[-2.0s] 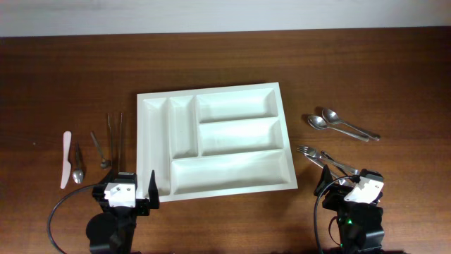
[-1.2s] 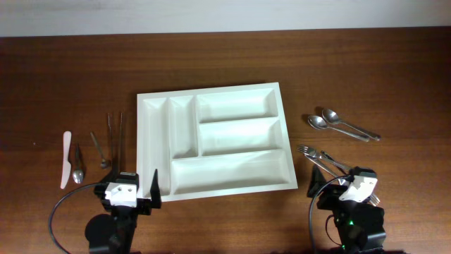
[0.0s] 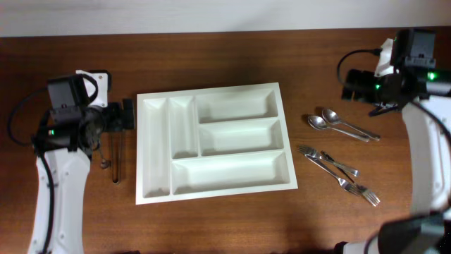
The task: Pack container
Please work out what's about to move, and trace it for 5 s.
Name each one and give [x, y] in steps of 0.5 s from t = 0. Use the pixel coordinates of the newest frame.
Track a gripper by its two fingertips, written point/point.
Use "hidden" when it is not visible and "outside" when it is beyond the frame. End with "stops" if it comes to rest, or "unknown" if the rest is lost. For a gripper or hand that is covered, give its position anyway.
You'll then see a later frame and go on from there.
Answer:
large metal spoon: [338, 128] [338, 128] [338, 128] [338, 128] [338, 128] [338, 128] [338, 128] [338, 128] [327, 123] [301, 110] [262, 105]
robot's right gripper: [345, 90]/[382, 97] [324, 111]/[354, 113] [310, 119]/[332, 115] [303, 119]/[321, 114] [305, 126]/[318, 122] [313, 123]/[322, 120] [313, 124]/[322, 121] [320, 122]/[320, 122] [323, 126]/[323, 126] [284, 100]/[285, 100] [235, 100]/[235, 100]

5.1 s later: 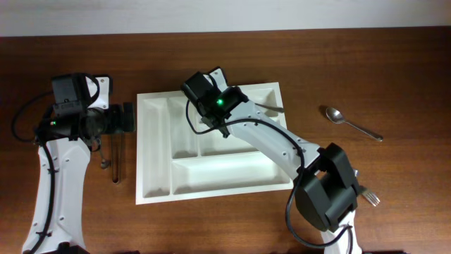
large metal spoon: [254, 104] [242, 99] [238, 106] [235, 109] [232, 111] stops
large metal spoon: [354, 125] [354, 125] [354, 125] [354, 125] [354, 125] [354, 125] [354, 125] [354, 125] [354, 125] hidden [281, 98]
robot's right gripper: [234, 100]/[235, 100] [227, 94]/[227, 94] [221, 97]/[223, 95] [237, 78]/[250, 70] [341, 76]/[361, 78] [323, 111]/[339, 111] [321, 116]/[335, 114] [328, 114]/[332, 113] [334, 114]/[334, 114] [307, 98]/[307, 98] [254, 96]/[254, 96]

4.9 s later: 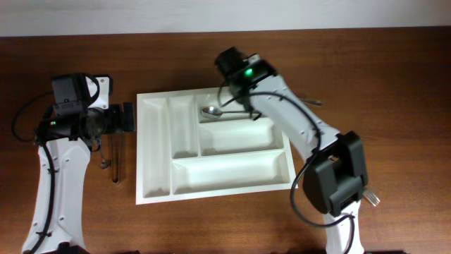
large metal spoon: [290, 97] [245, 103] [237, 108] stops
metal fork: [351, 179] [351, 179] [351, 179] [351, 179] [351, 179] [351, 179] [351, 179] [348, 180] [345, 182] stops
metal fork: hidden [333, 174] [333, 174] [333, 174] [333, 174] [333, 174] [333, 174] [330, 174] [328, 174] [326, 175] [323, 176]
robot's right gripper: [267, 94]/[267, 94] [218, 105]/[218, 105] [217, 108]/[225, 102] [297, 39]/[320, 32] [359, 108]/[380, 109] [323, 143]/[341, 132] [308, 155]/[319, 141] [309, 156]/[319, 144] [309, 155]/[317, 147] [316, 149]/[319, 146] [318, 140]/[322, 137]

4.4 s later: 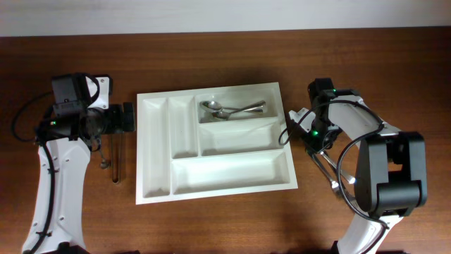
metal fork: [330, 159] hidden hidden hidden hidden [240, 143] stops
robot's right gripper: [314, 150]/[317, 147] [318, 146]/[322, 143] [320, 119]/[325, 115] [261, 105]/[264, 99] [222, 140]/[223, 135] [226, 140]/[228, 122] [235, 56]/[252, 32] [354, 63]/[392, 53] [321, 143]/[347, 139] [321, 166]/[342, 163] [325, 169]/[340, 166]

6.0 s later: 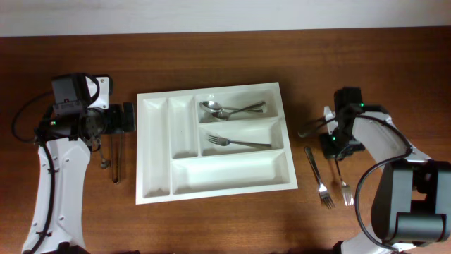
metal fork: [340, 171] [318, 141] [281, 123] [243, 127] [240, 132] stops
metal fork: [319, 178] [319, 178] [319, 178] [319, 178] [319, 178] [319, 178] [319, 178] [319, 178] [319, 178] [319, 178] [320, 167]
robot's right gripper: [334, 154]/[334, 154] [333, 122]/[334, 122] [260, 115]/[260, 115] [230, 126]/[230, 126] [230, 128]/[233, 110] [219, 89]/[234, 64] [259, 55]/[282, 33] [327, 66]/[356, 59] [318, 131]/[342, 128] [316, 169]/[334, 165] [316, 180]/[330, 178]

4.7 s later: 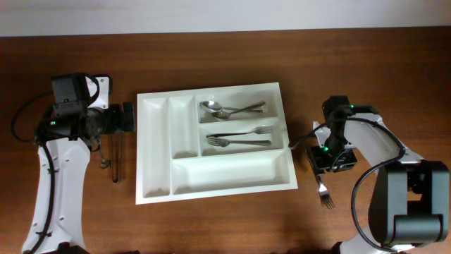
metal fork: [319, 178] [320, 160] [322, 142] [323, 124] [251, 138] [242, 139] stops
robot's left gripper: [95, 117]/[132, 114] [95, 117]/[132, 114] [95, 117]/[132, 114] [95, 117]/[132, 114] [95, 117]/[132, 114] [95, 117]/[132, 114] [95, 117]/[132, 114] [95, 117]/[132, 114] [95, 117]/[132, 114] [97, 132]/[133, 129] [56, 168]/[88, 154]
robot's right gripper: [317, 174]/[332, 171] [313, 181]/[326, 178] [320, 180]/[321, 180] [322, 122]/[322, 122] [248, 132]/[248, 131] [241, 138]/[240, 130] [248, 112]/[260, 81] [360, 82]/[415, 66] [378, 107]/[432, 109] stops

